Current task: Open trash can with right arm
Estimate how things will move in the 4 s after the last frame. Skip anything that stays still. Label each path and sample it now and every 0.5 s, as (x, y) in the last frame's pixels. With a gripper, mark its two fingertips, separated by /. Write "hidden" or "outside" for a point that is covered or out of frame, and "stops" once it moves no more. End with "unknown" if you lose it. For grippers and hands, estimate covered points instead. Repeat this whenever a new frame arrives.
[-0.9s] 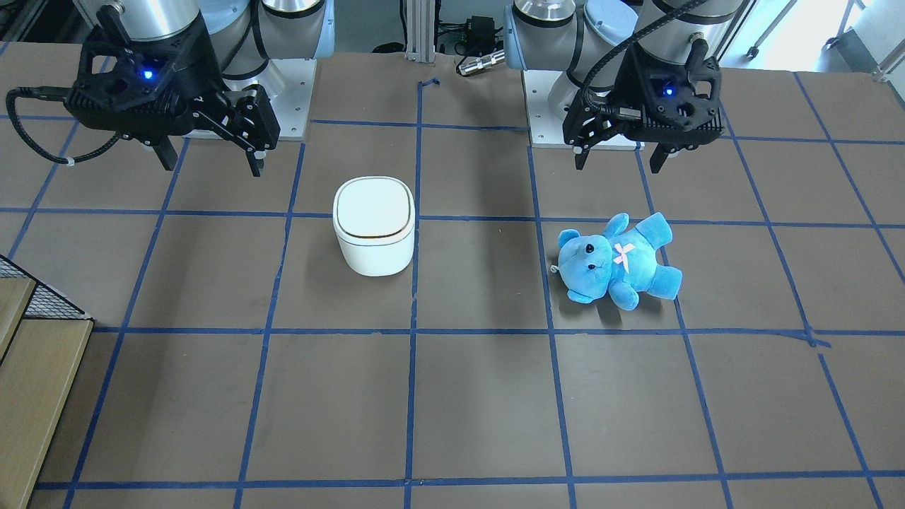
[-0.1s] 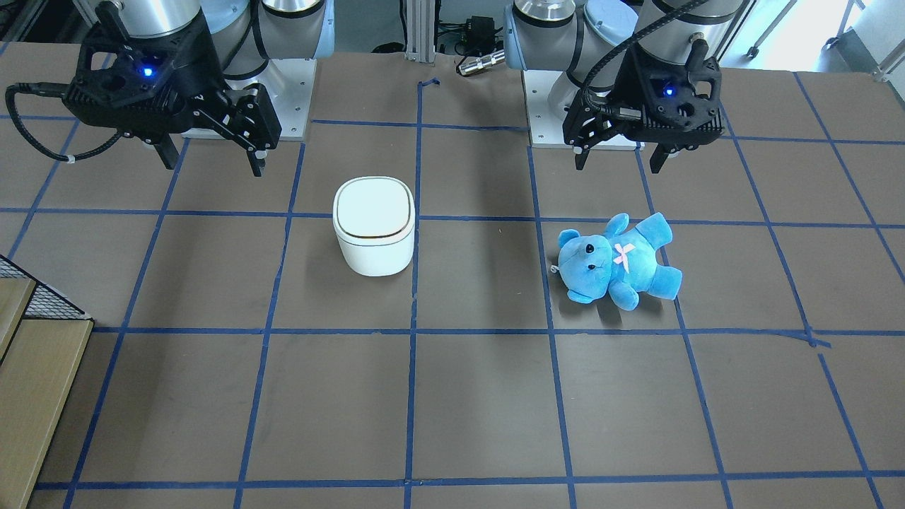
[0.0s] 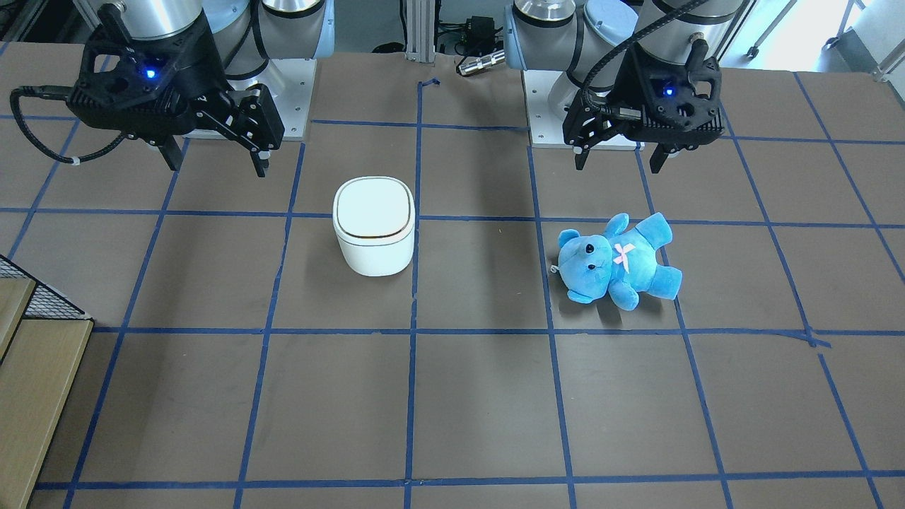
left gripper: (175, 170)/(262, 175) (230, 168)/(286, 171) (285, 165)/(311, 167) (328, 171)/(332, 171) (341, 193)/(345, 193) (354, 216)/(359, 216) (360, 201)/(364, 201) (320, 173)/(353, 177) (250, 143)/(331, 154)

